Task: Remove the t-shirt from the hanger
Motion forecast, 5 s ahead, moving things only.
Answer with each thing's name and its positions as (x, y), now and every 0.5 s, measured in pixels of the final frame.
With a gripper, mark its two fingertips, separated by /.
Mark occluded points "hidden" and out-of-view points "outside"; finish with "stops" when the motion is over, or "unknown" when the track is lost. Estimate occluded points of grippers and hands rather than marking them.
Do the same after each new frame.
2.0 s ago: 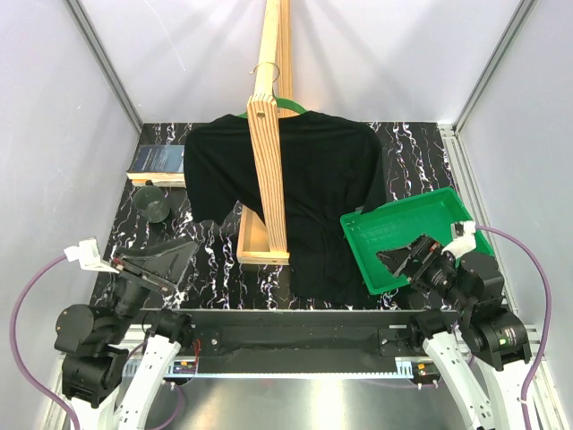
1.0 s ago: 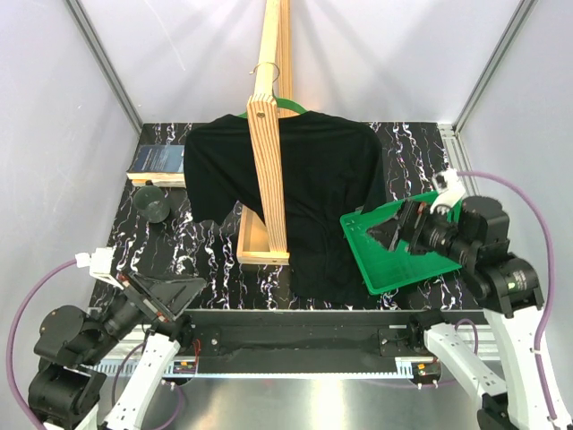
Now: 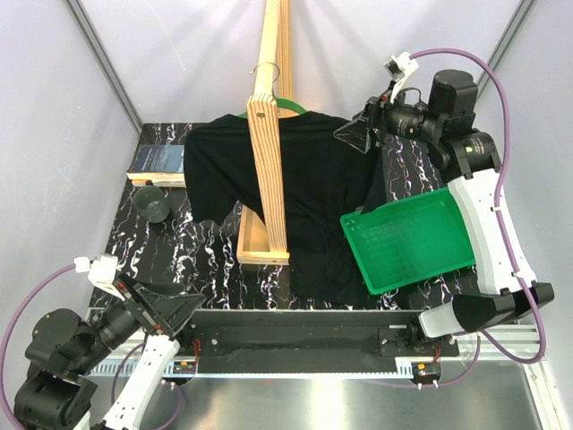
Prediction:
black t-shirt: (294, 190) (293, 190) (292, 186) (291, 171) (306, 136) (333, 88) (325, 108) (314, 175) (307, 185) (301, 196) (298, 197)
green plastic hanger: (277, 118) (274, 118) (272, 110) (276, 88) (307, 45) hidden (318, 57) (287, 141) (274, 165) (261, 189) (255, 191)
green plastic tray: (416, 240) (416, 240) (416, 240) (415, 238) (408, 229) (405, 210) (409, 207) stops
robot's left gripper: (185, 284)/(204, 292) (195, 278)/(211, 282) (208, 274)/(218, 275) (205, 270)/(216, 269) (204, 269)/(215, 266) (203, 268)/(214, 265) (207, 268)/(219, 263) (209, 250)/(224, 244) (218, 196)/(235, 190) (231, 167)/(247, 166) (243, 164)/(256, 164)
robot's right gripper: (335, 133)/(352, 119) (321, 131)/(326, 124) (315, 128)/(315, 128) (312, 111)/(312, 111) (330, 74)/(330, 75) (369, 14)/(370, 14) (339, 70)/(340, 70) (301, 167)/(302, 167) (284, 197)/(284, 197) (281, 204)/(282, 204) (276, 208)/(276, 208)

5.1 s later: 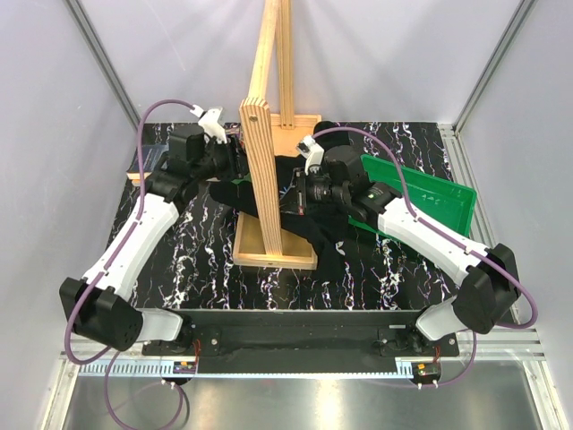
green plastic hanger: (254, 191) (252, 186) (249, 173) stops
robot's left gripper: (245, 164)/(255, 164) (245, 155)/(245, 155) (231, 134)/(231, 134) (227, 139)/(227, 139) (228, 146)/(228, 146) (235, 149)/(235, 149) (223, 139)/(223, 139) (233, 134)/(233, 134) (227, 144)/(227, 144) (233, 143)/(233, 143) (223, 138)/(223, 138)
robot's right gripper: (275, 209)/(276, 208) (276, 211)/(298, 207) (301, 215)/(323, 208) (299, 216)/(299, 216) (331, 201)/(331, 201) (371, 210)/(371, 210) (333, 203)/(346, 201) (294, 231)/(301, 226) (312, 220)/(312, 220) (378, 220)/(378, 220) (353, 211)/(359, 212)

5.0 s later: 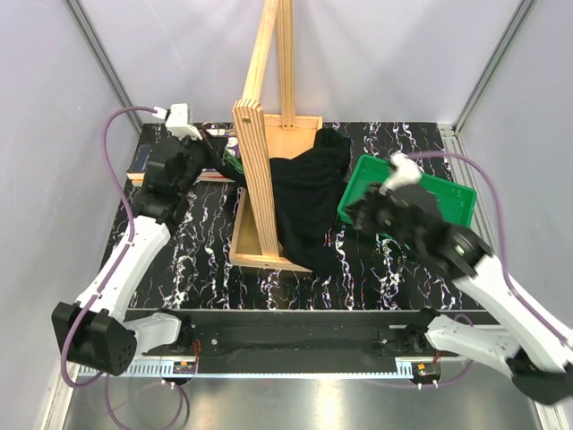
green plastic hanger: (249, 172) (258, 176) (263, 177) (265, 175) (274, 166) (271, 155) (270, 159) (267, 151) (267, 153) (271, 166) (270, 170)
robot's left gripper: (227, 138)/(227, 138) (256, 148)/(256, 148) (259, 149)/(259, 149) (244, 147)/(261, 149) (233, 134)/(247, 131) (247, 147)/(260, 143) (248, 146)/(250, 145) (247, 140)/(247, 140) (257, 143)/(257, 143) (271, 152)/(271, 152) (232, 133)/(247, 137)
robot's right gripper: (345, 208)/(353, 209) (262, 171)/(284, 167) (253, 178)/(262, 176) (260, 170)/(260, 170) (279, 152)/(279, 152) (272, 142)/(272, 142) (264, 150)/(264, 150) (268, 140)/(268, 140) (263, 148)/(263, 148) (264, 153)/(264, 153) (269, 171)/(269, 171)

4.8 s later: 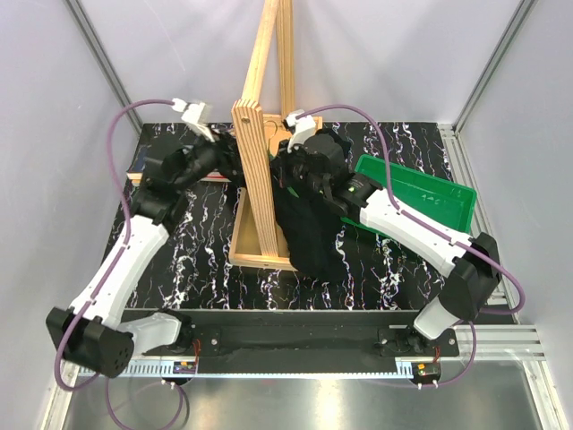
black t-shirt: (301, 199) (294, 198) (286, 202) (283, 203) (279, 204) (278, 204) (277, 203) (278, 199) (284, 201) (275, 204) (276, 204)
green plastic hanger: (272, 172) (265, 169) (255, 175) (250, 174) (248, 174) (248, 173) (244, 169) (244, 164) (256, 161) (253, 166) (262, 176)
robot's left gripper: (250, 143)/(263, 147) (239, 132)/(252, 136) (244, 137)/(252, 138) (253, 141)/(257, 141) (256, 142)/(256, 142) (249, 138)/(249, 138) (240, 134)/(240, 134) (227, 133)/(227, 133) (219, 133)/(219, 133) (220, 131)/(220, 131) (238, 134)/(238, 134)
robot's right gripper: (269, 165)/(269, 165) (263, 164)/(263, 164) (253, 173)/(253, 173) (250, 170)/(250, 170) (249, 175)/(266, 166) (303, 182)/(331, 175) (315, 211)/(331, 205) (340, 200)/(340, 200) (365, 212)/(365, 212) (299, 217)/(301, 217) (309, 213)/(333, 202)

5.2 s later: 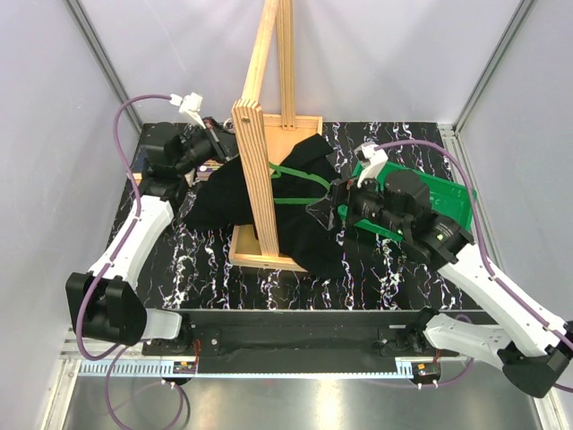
black t-shirt: (278, 204) (278, 205) (291, 209) (294, 210) stops
green plastic hanger: (266, 181) (272, 190) (296, 200) (298, 203) (296, 203) (296, 203) (296, 202) (298, 201) (316, 192) (350, 195) (374, 211)
robot's left gripper: (253, 139)/(253, 139) (272, 145)/(272, 145) (264, 136)/(269, 141) (264, 139)/(269, 142) (276, 151)/(282, 154) (262, 143)/(269, 146) (273, 142)/(274, 146) (274, 148)/(277, 152) (267, 144)/(276, 150) (268, 158)/(286, 163) (251, 174)/(268, 174)
robot's right gripper: (308, 207)/(333, 196) (310, 208)/(319, 203) (319, 214)/(329, 209) (316, 217)/(325, 211) (306, 215)/(314, 208) (318, 218)/(326, 210) (314, 221)/(322, 212) (322, 221)/(329, 212) (332, 212)/(342, 205) (363, 203)/(373, 199) (390, 228)/(400, 223)

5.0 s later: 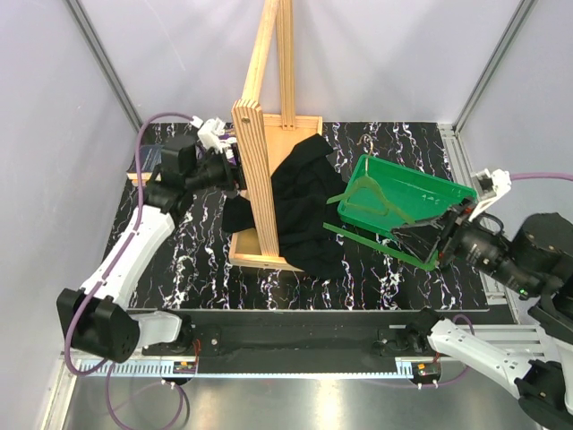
green plastic hanger: (373, 211) (383, 187) (383, 155) (325, 87) (308, 52) (293, 45) (290, 49) (284, 50) (278, 47) stops
robot's left gripper: (251, 175)/(268, 174) (258, 203)/(273, 199) (245, 188)/(262, 182) (221, 180)/(237, 173) (217, 188)/(233, 186) (213, 191)/(230, 190) (213, 192)/(230, 191) (213, 189)/(230, 188) (219, 169)/(232, 163) (227, 172)/(241, 163) (219, 176)/(235, 168)
robot's right gripper: (390, 228)/(400, 223) (409, 204)/(419, 199) (387, 170)/(401, 167) (332, 101)/(344, 96) (327, 65)/(337, 59) (319, 48)/(325, 43) (320, 53)/(325, 50) (327, 65)/(346, 71) (320, 177)/(343, 183) (303, 240)/(330, 244) (287, 234)/(313, 239)

